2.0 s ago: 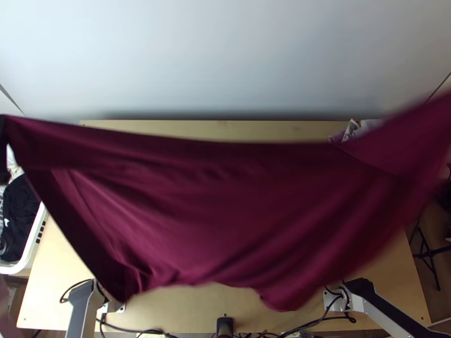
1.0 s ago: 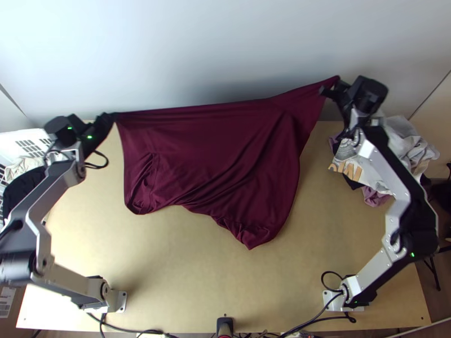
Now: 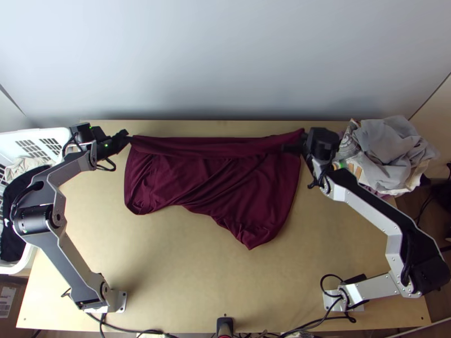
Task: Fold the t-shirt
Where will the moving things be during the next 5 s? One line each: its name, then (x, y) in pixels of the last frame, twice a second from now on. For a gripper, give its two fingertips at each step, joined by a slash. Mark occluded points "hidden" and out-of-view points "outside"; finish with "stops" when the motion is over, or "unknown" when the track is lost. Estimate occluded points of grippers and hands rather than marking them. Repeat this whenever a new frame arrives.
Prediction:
robot's left gripper: (131, 138)/(131, 138) (129, 147)/(130, 146) (124, 159)/(132, 145) (125, 183)/(135, 172) (138, 204)/(151, 200) (138, 208)/(153, 206) (139, 206)/(154, 204) (149, 203)/(149, 203) (146, 203)/(146, 203) (145, 205)/(145, 205) (145, 207)/(145, 207)
robot's right gripper: (300, 132)/(301, 132) (286, 163)/(286, 163) (271, 180)/(294, 175) (277, 207)/(299, 204) (267, 228)/(287, 224) (258, 252)/(276, 246) (255, 245)/(273, 239) (258, 234)/(259, 233) (262, 198)/(266, 198) (265, 195)/(281, 197) (258, 209)/(276, 207)

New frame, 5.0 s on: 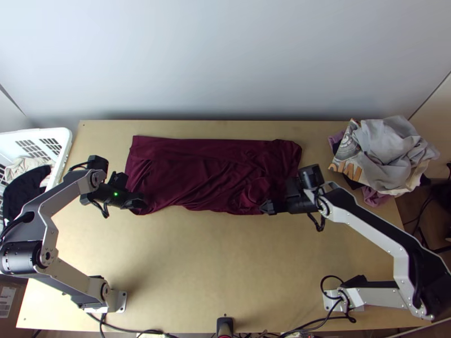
maroon t-shirt: (213, 175) (213, 175) (213, 175) (213, 173) (213, 171) (213, 172) (213, 171) (213, 171) (216, 167) (219, 163) (221, 164)
robot's left gripper: (145, 207)/(145, 207) (145, 208)/(145, 208) (144, 207)/(144, 207) (142, 209)/(142, 209) (142, 209)/(142, 209) (145, 214)/(155, 209) (152, 216)/(159, 212) (141, 210)/(141, 210) (117, 172)/(117, 172) (120, 144)/(120, 144) (123, 143)/(123, 143)
robot's right gripper: (258, 209)/(276, 207) (262, 206)/(268, 205) (268, 205)/(268, 205) (280, 200)/(280, 200) (281, 194)/(281, 194) (279, 198)/(279, 198) (281, 194)/(281, 194) (283, 198)/(284, 198) (283, 166)/(283, 166) (282, 137)/(282, 137) (286, 140)/(286, 140)

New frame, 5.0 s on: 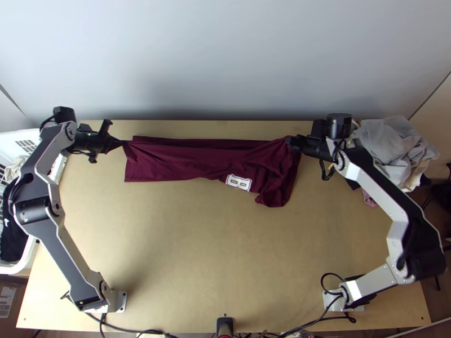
maroon t-shirt: (221, 164) (221, 165) (221, 165) (221, 165) (221, 165) (221, 165) (220, 166) (202, 170) (205, 170) (209, 169) (218, 169)
robot's left gripper: (123, 143)/(123, 143) (130, 148)/(130, 148) (128, 155)/(136, 142) (117, 161)/(125, 147) (126, 165)/(135, 153) (137, 161)/(139, 158) (128, 162)/(128, 162) (98, 170)/(98, 170) (111, 156)/(111, 156) (147, 153)/(147, 153) (181, 155)/(181, 155)
robot's right gripper: (286, 140)/(286, 140) (283, 154)/(283, 154) (274, 159)/(293, 162) (284, 153)/(305, 156) (288, 150)/(310, 155) (290, 151)/(310, 157) (291, 153)/(311, 160) (290, 155)/(310, 161) (292, 159)/(312, 166) (294, 164)/(313, 171) (295, 174)/(314, 180)

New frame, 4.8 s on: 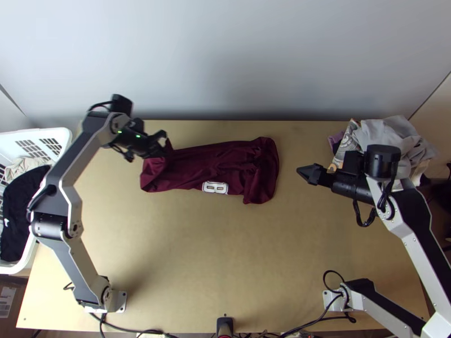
maroon t-shirt: (215, 169) (223, 168) (230, 169) (235, 169) (236, 169) (236, 169) (236, 169) (235, 169) (258, 153) (296, 127) (333, 108)
robot's left gripper: (169, 156)/(169, 156) (202, 153)/(202, 153) (239, 151)/(239, 151) (266, 154)/(266, 154) (269, 151)/(287, 145) (230, 131)/(249, 123) (157, 127)/(176, 119) (125, 135)/(143, 125) (111, 143)/(129, 132) (104, 158)/(121, 146) (104, 173)/(120, 162)
robot's right gripper: (295, 170)/(314, 176) (295, 178)/(314, 184) (298, 187)/(316, 192) (300, 191)/(318, 197) (298, 191)/(316, 197) (290, 192)/(307, 198) (273, 177)/(286, 188) (258, 169)/(271, 180) (244, 166)/(246, 167) (271, 134)/(273, 134) (344, 85)/(346, 87)

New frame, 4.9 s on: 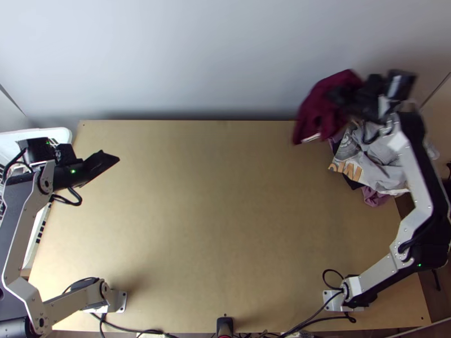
maroon t-shirt: (327, 106) (357, 115) (386, 124) (397, 131) (395, 137) (392, 142) (393, 145) (394, 147) stops
robot's left gripper: (104, 171)/(120, 160) (104, 177)/(119, 167) (104, 183)/(120, 173) (103, 187)/(118, 177) (102, 188)/(116, 178) (102, 189)/(117, 179) (102, 190)/(117, 180) (97, 187)/(115, 181) (88, 189)/(112, 191) (85, 195)/(110, 197) (85, 197)/(109, 199)
robot's right gripper: (327, 91)/(329, 92) (402, 79)/(403, 81) (433, 97)/(434, 99) (391, 155)/(392, 157) (389, 160)/(395, 167) (386, 157)/(401, 173) (384, 162)/(401, 176) (352, 177)/(374, 183) (334, 190)/(362, 186) (343, 186)/(374, 184) (338, 196)/(369, 193)

